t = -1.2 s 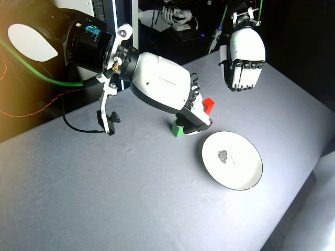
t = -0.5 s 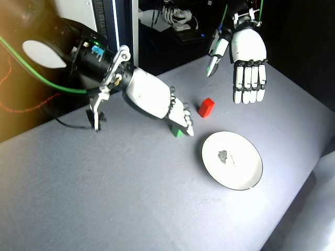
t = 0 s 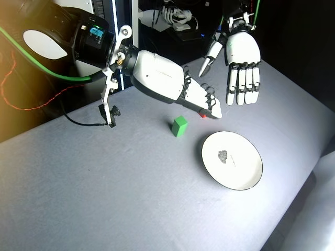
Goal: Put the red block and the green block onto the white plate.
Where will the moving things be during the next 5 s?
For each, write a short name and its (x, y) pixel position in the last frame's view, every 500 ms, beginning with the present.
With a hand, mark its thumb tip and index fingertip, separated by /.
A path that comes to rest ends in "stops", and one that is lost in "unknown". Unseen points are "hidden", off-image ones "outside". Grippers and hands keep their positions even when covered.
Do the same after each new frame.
left robot hand: (188, 92)/(218, 106) (183, 103)/(214, 116) (186, 112)/(220, 124) (180, 117)/(208, 134) (181, 115)/(210, 131) (178, 113)/(208, 133) (187, 104)/(219, 123) (185, 108)/(213, 126) (179, 115)/(203, 130) (178, 118)/(200, 131) (177, 120)/(197, 132)
right robot hand: (200, 76)/(229, 105) (196, 81)/(221, 108) (198, 88)/(221, 113) (197, 93)/(215, 116) (203, 97)/(215, 117) (204, 100)/(214, 120) (204, 101)/(216, 120) (203, 101)/(215, 120) stops

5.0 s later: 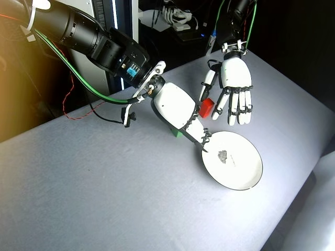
red block: (206, 108) (206, 108) (207, 108) (209, 108) hidden hidden hidden hidden hidden hidden (240, 165)
green block: (180, 127) (180, 127) (179, 126) (179, 126) (190, 128) (205, 132) (219, 136) (223, 148) (220, 154) hidden (222, 152)
left robot hand: (177, 120)/(197, 132) (175, 120)/(194, 132) (175, 120)/(190, 130) (175, 120)/(187, 128) (187, 123)/(198, 131) (201, 126)/(213, 135) (215, 130)/(229, 139) (219, 142)/(233, 151) (219, 144)/(243, 161) (224, 143)/(258, 166) (213, 134)/(251, 168)
right robot hand: (201, 101)/(214, 119) (202, 101)/(215, 120) (203, 102)/(214, 117) (205, 102)/(214, 114) (213, 105)/(221, 118) (222, 108)/(231, 124) (231, 111)/(241, 130) (236, 119)/(249, 140) (235, 123)/(259, 151) (229, 121)/(268, 153) (207, 90)/(233, 122)

